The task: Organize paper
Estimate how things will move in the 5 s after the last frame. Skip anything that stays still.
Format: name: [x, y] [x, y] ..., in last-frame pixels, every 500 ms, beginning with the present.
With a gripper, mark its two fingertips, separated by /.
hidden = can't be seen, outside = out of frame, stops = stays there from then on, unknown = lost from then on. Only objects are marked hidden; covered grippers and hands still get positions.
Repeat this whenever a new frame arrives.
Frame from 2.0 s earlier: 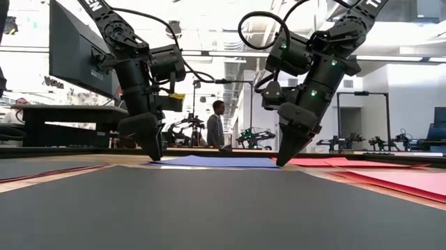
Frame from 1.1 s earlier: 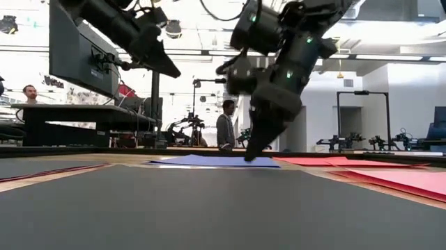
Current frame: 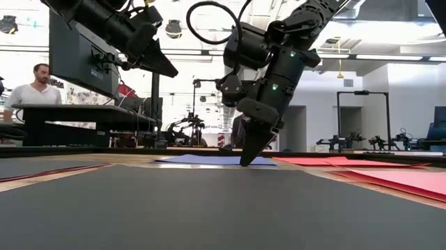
robot's left gripper: [176, 75]/[178, 74] [176, 75]/[178, 73] [170, 83]/[172, 81] [158, 128]/[160, 131] [148, 155]/[150, 159] [148, 157]/[151, 161] [151, 157]/[154, 160] [152, 163]/[155, 167] [153, 163]/[156, 166] [154, 163]/[156, 166] [149, 163]/[152, 167]
robot's right gripper: [245, 168]/[245, 168] [243, 166]/[243, 166] [242, 165]/[242, 165] [238, 142]/[238, 142] [267, 160]/[267, 160] [268, 152]/[268, 152] [285, 153]/[285, 153] [276, 168]/[276, 168] [270, 165]/[270, 165] stops

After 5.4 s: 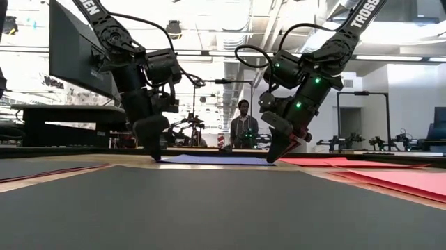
robot's left gripper: [151, 158]/[154, 161] [151, 146]/[155, 149] [166, 122]/[169, 124] [121, 128]/[114, 129] [84, 169]/[70, 173] [78, 171]/[64, 176] [94, 149]/[80, 150] [94, 173]/[79, 179] [109, 172]/[97, 177] [125, 169]/[115, 174] [117, 170]/[107, 175]
robot's right gripper: [269, 165]/[269, 165] [270, 165]/[270, 165] [272, 133]/[272, 133] [301, 120]/[301, 120] [334, 174]/[334, 174] [332, 175]/[332, 175] [331, 175]/[331, 175] [322, 175]/[322, 175] [313, 174]/[313, 174] stops

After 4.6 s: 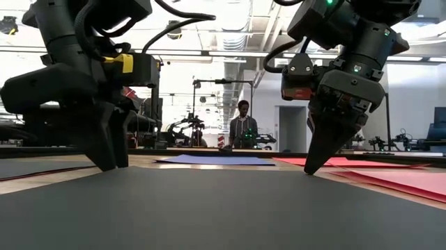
robot's left gripper: [126, 169]/[116, 173] [117, 167]/[106, 172] [159, 141]/[152, 147] [207, 124]/[207, 127] [231, 134]/[234, 136] [245, 159]/[249, 163] [241, 159]/[247, 164] [241, 159]/[246, 164] [241, 160]/[246, 165] [238, 162]/[243, 167] [238, 162]/[242, 167]
robot's right gripper: [309, 173]/[309, 173] [313, 172]/[313, 172] [321, 138]/[321, 138] [383, 71]/[383, 71] outside outside outside outside outside outside outside

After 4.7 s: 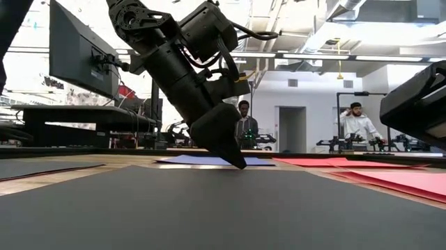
black paper stack: [220, 210] [220, 210] [219, 210] [220, 210] [220, 210] [220, 210] [222, 210] [223, 210] [227, 206] [231, 201] [228, 201]
robot's left gripper: [238, 162]/[243, 167] [238, 161]/[242, 167] [249, 147]/[254, 152] [202, 64]/[204, 61] [123, 117]/[120, 116] [92, 142]/[87, 141] [88, 172]/[82, 175] [100, 186]/[94, 192] [108, 184]/[103, 191] [121, 179]/[119, 186] [116, 179]/[114, 186]
robot's right gripper: outside outside outside outside [339, 137]/[339, 137] [321, 155]/[321, 155] [316, 180]/[316, 180] [313, 181]/[313, 181] [309, 179]/[309, 179] [302, 177]/[302, 177] [300, 177]/[300, 177]

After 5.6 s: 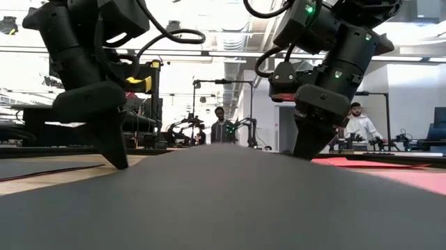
black paper stack: [224, 201] [220, 204] [216, 207] [213, 210] stops
black paper sheet: [31, 167] [31, 167] [31, 167] [31, 167] [31, 167] [31, 167] [31, 167] [31, 167] [31, 167] [35, 162] [36, 159]
red paper sheet: [31, 172] [31, 172] [31, 172] [31, 172] [31, 172] [31, 172] [31, 172] [31, 172] [31, 172] [22, 165] [20, 162]
robot's left gripper: [105, 179]/[102, 186] [101, 157]/[99, 162] [105, 155]/[104, 160] [73, 112]/[62, 105] outside outside outside outside outside outside outside
robot's right gripper: [298, 176]/[298, 176] [301, 178]/[301, 178] [305, 165]/[305, 165] [267, 97]/[267, 97] [248, 77]/[248, 77] [249, 70]/[249, 70] [249, 63]/[249, 63] stops

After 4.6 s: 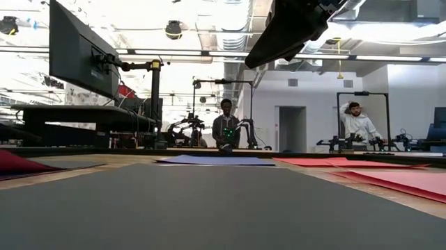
black paper sheet: [36, 161] [36, 158] [36, 155] [36, 151] [36, 150] [37, 146] stops
red paper sheet: [19, 164] [20, 161] [21, 159] [22, 156] [22, 156] [22, 151] stops
robot's right gripper: [250, 62]/[250, 62] [250, 62]/[250, 62] [249, 62]/[249, 62] [249, 62]/[249, 62] [249, 62]/[249, 62] [249, 62]/[249, 62] [250, 62]/[250, 62] [239, 57]/[239, 57] [82, 45]/[89, 50] outside outside

